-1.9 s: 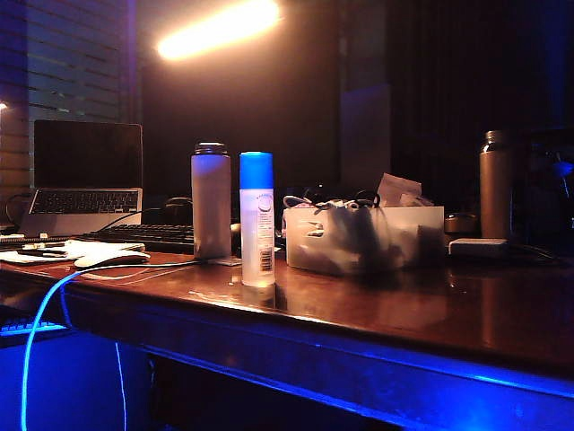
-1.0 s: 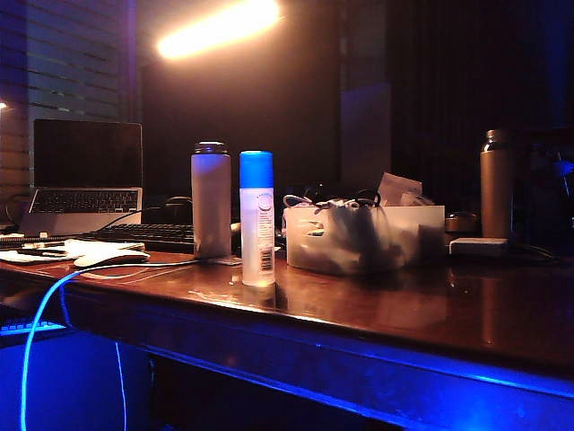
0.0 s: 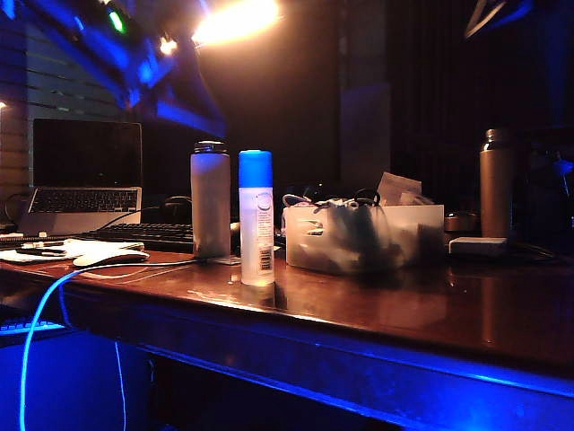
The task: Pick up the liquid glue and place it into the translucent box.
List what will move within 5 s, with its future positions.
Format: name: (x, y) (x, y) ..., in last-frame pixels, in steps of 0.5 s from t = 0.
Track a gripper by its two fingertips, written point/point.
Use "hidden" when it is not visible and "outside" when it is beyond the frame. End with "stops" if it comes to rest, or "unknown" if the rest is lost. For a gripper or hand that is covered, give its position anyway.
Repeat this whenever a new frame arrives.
liquid glue bottle with blue cap: (257, 218) (257, 218) (257, 218) (257, 218) (259, 217) (266, 203) (292, 106) (329, 120) (351, 162) (349, 178) (339, 185)
left gripper: (219, 137)/(227, 134) (220, 171)/(252, 163) (237, 176)/(275, 165) (253, 175)/(292, 162) (258, 179)/(280, 171) (264, 166)/(280, 159) (282, 70)/(297, 62) (317, 84)/(332, 77) (339, 124)/(355, 115) (339, 140)/(356, 132) (322, 88)/(343, 81)
right gripper: (465, 36)/(467, 38) (447, 52)/(449, 54) (441, 57)/(444, 59) (440, 57)/(443, 59) (440, 57)/(443, 59) (440, 57)/(443, 59) (439, 62)/(442, 63) (437, 57)/(440, 59) stops

